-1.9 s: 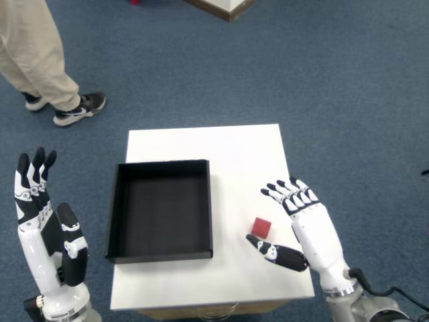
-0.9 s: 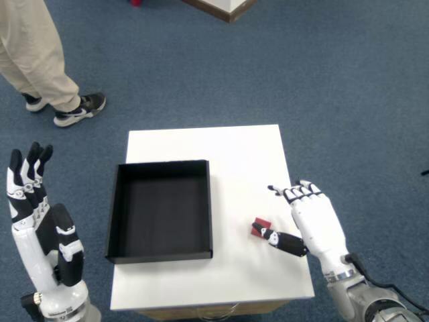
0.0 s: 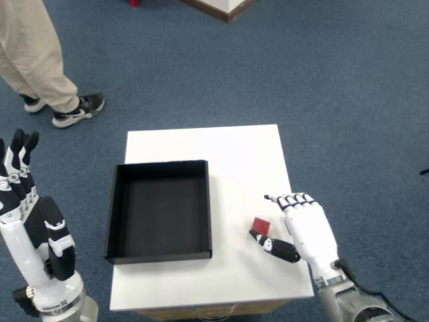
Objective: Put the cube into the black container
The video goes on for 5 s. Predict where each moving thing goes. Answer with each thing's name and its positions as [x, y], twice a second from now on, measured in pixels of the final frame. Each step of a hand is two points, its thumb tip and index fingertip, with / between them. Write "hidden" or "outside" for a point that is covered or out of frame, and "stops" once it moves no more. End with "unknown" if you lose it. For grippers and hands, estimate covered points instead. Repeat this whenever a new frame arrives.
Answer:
left robot hand: [46, 199]/[1, 140] [44, 197]/[0, 140] [41, 199]/[0, 140] [48, 199]/[2, 139] [60, 199]/[12, 137] [63, 198]/[16, 135] [64, 198]/[15, 135] [63, 199]/[13, 135] [62, 200]/[12, 137] [62, 203]/[12, 140] [65, 204]/[16, 141]
right robot hand: [251, 231]/[265, 197] [252, 233]/[262, 205] [255, 241]/[265, 213] [257, 243]/[267, 215] [257, 240]/[268, 214] [253, 236]/[264, 212] [250, 234]/[262, 211] [251, 233]/[262, 212] [253, 232]/[264, 214] [257, 233]/[267, 214] [260, 232]/[272, 217]

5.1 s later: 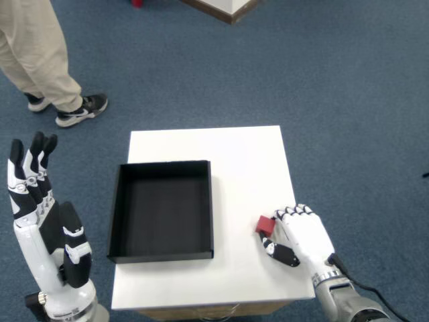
red cube: [265, 226] [271, 227] [272, 229] [268, 227] [257, 219] [244, 201] [218, 188] [187, 188] [162, 205] [158, 210] [165, 215]
left robot hand: [66, 204]/[17, 142] [69, 204]/[19, 142] [71, 204]/[22, 142] [71, 202]/[23, 141] [68, 198]/[21, 137] [69, 195]/[23, 134] [70, 194]/[24, 133] [80, 196]/[33, 134] [102, 198]/[57, 136] [121, 207]/[82, 146] [124, 217]/[89, 154]
right robot hand: [261, 232]/[273, 218] [265, 233]/[278, 221] [267, 236]/[280, 222] [263, 236]/[275, 219] [252, 227]/[262, 209] [239, 211]/[248, 191] [213, 198]/[220, 175] [183, 199]/[188, 175] [161, 216]/[162, 193] [158, 220]/[159, 198] [159, 219]/[161, 197]

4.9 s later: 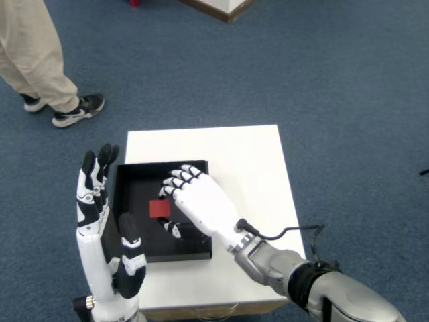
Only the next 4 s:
red cube: [160, 209] [186, 242] [189, 243] stops
left robot hand: [125, 215]/[90, 153] [119, 221]/[82, 158] [110, 219]/[73, 157] [85, 217]/[43, 155] [62, 210]/[17, 152] [61, 201]/[22, 151] [59, 200]/[20, 148] [63, 202]/[24, 150] [66, 204]/[27, 151]
right robot hand: [160, 219]/[161, 197] [159, 221]/[162, 195] [156, 214]/[163, 179] [206, 186]/[214, 153] [290, 168]/[284, 148] [314, 166]/[306, 148] [318, 165]/[309, 148] [317, 165]/[307, 150] [317, 165]/[306, 151]

